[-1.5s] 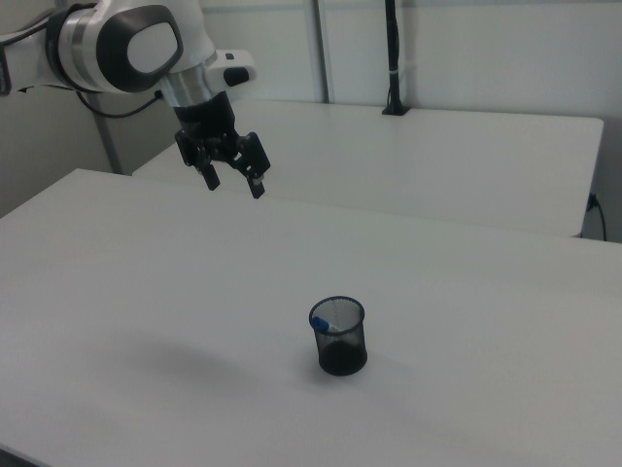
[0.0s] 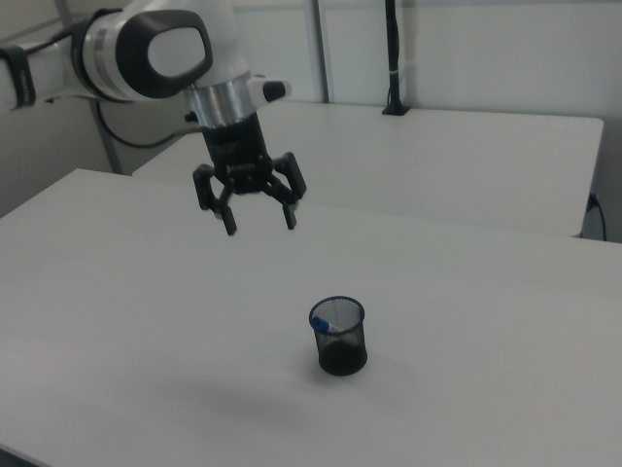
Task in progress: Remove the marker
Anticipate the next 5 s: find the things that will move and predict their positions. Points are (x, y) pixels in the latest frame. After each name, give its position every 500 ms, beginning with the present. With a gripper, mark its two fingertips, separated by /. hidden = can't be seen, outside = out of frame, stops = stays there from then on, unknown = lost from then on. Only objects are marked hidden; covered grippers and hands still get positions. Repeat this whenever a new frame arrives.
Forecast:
blue and white marker: (336, 333) (336, 333) (336, 333) (340, 315) (321, 284) (276, 253) (202, 282) (192, 313) (191, 323) (191, 332) (193, 331)
black mesh pen cup: (339, 336) (339, 336) (339, 336) (346, 330) (353, 324) stops
gripper: (292, 228)/(238, 234) (340, 293)/(289, 297) (334, 322)/(301, 323) (326, 325)/(316, 326) (334, 257)/(324, 257) (267, 239)/(256, 238) (198, 262)/(187, 261) (188, 293)/(178, 291) (187, 301)/(178, 299) (187, 309)/(178, 307) (185, 311)/(176, 309)

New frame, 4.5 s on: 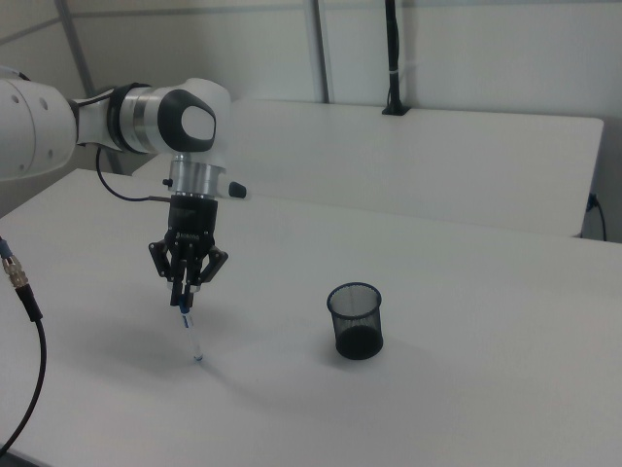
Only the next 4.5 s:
blue and white marker: (191, 332) (192, 331) (194, 329) (203, 329) (217, 329) (231, 329) stops
gripper: (187, 308)/(178, 307) (185, 311)/(176, 309) (187, 306)/(179, 304) (210, 303)/(203, 301) (233, 291)/(226, 290) (248, 296)/(226, 290) (256, 257)/(222, 248) (230, 200)/(195, 191) (219, 188)/(183, 177) (241, 181)/(201, 174)

